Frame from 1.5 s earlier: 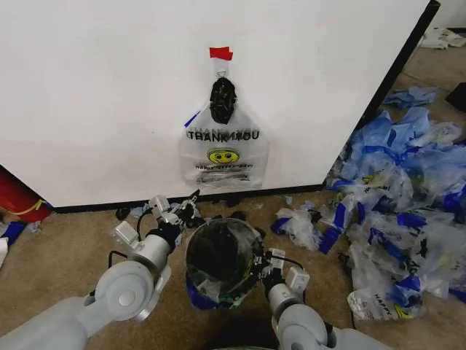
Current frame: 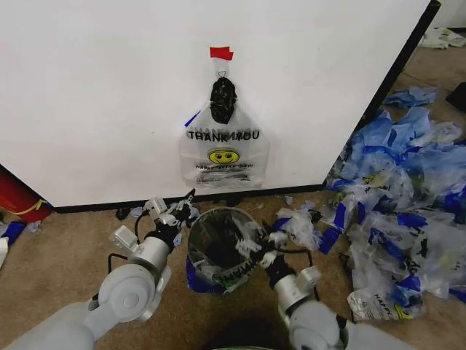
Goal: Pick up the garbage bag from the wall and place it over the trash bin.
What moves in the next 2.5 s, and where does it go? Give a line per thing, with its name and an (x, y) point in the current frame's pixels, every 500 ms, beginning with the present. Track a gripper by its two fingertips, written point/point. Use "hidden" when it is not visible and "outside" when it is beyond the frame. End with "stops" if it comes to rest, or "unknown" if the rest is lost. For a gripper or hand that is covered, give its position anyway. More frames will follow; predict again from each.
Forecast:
robot's left gripper: (194, 190)/(194, 190) (164, 172)/(167, 172) (125, 170)/(145, 167) (96, 184)/(131, 179) (95, 188)/(130, 182) (95, 188)/(131, 182)
robot's right gripper: (261, 222)/(236, 225) (339, 148)/(309, 151) (386, 173)/(349, 176) (390, 201)/(351, 200) (389, 206)/(350, 204) (389, 205)/(350, 204)

